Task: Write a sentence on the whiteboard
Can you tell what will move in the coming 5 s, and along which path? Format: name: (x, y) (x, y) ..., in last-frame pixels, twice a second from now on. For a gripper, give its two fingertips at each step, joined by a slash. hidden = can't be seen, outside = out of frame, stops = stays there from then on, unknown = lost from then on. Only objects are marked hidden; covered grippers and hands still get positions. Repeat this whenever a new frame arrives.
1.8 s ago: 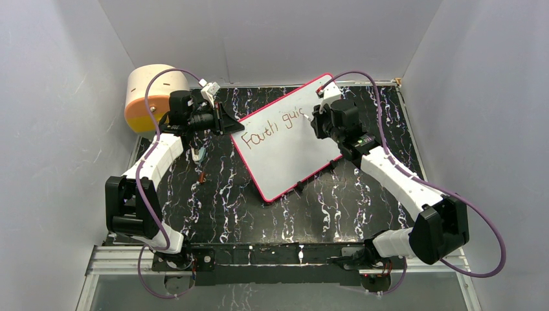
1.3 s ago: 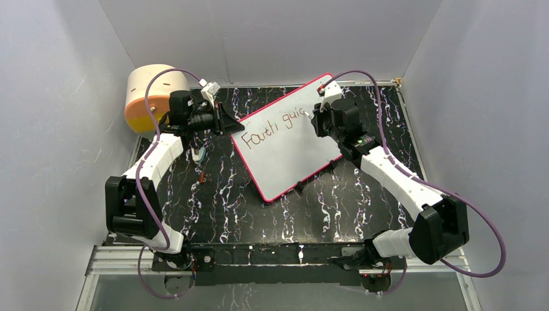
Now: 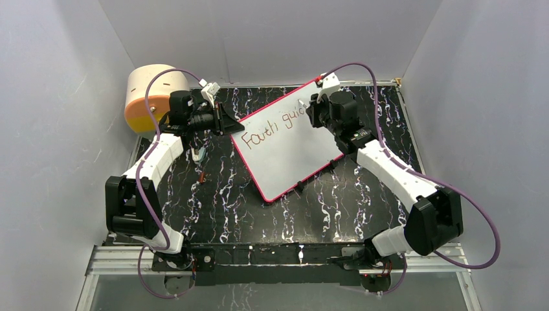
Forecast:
white marker pen: (309, 108) (311, 113) (313, 117) (315, 120) (315, 119) (316, 116) (316, 116) stops
robot's right gripper: (308, 109)/(310, 108) (309, 113)/(311, 112) (313, 119)/(314, 118) (314, 121)/(316, 120) (316, 119)/(317, 118) (315, 118)/(317, 117) (314, 116)/(316, 116) stops

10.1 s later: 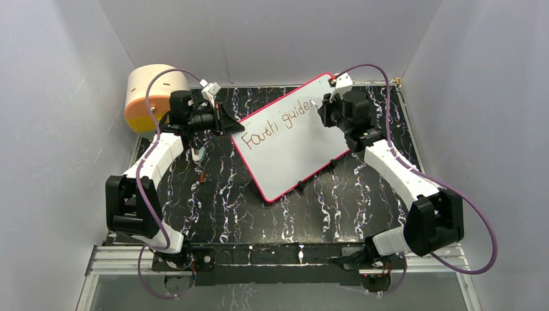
white marker pen: (321, 109) (321, 110) (321, 111) (323, 113) (323, 116) (326, 117) (324, 123) (309, 140) (303, 144) (302, 144) (300, 148)
robot's left gripper: (243, 128)/(244, 128) (243, 128)/(244, 128) (243, 128)/(244, 128) (243, 128)/(244, 128) (243, 128)/(244, 128) (244, 127)/(245, 128) (237, 120)/(242, 119) (231, 129)/(237, 127) (237, 146)/(242, 144) (243, 153)/(248, 152) (249, 153)/(250, 153)
robot's right gripper: (319, 109)/(321, 109) (319, 110)/(320, 110) (319, 112)/(321, 112) (322, 114)/(324, 113) (320, 117)/(322, 116) (325, 116)/(327, 116) (325, 121)/(327, 120) (307, 141)/(308, 141) (303, 144)/(305, 143) (302, 143)/(304, 142) (300, 147)/(301, 146)

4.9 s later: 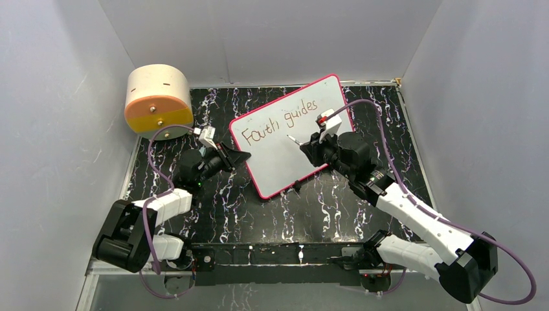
white marker pen: (301, 145) (298, 158) (292, 164) (285, 166) (283, 163) (281, 161) (279, 159) (276, 162) (278, 164) (280, 166) (279, 168)
robot's right gripper: (301, 145)/(303, 144) (298, 157)/(299, 156) (291, 163)/(293, 162) (284, 164)/(285, 163) (281, 160)/(283, 159) (281, 158)/(282, 157) (279, 159)/(280, 158) (277, 162)/(278, 160) (280, 165)/(282, 164) (283, 166)/(285, 165) (282, 171)/(283, 170)

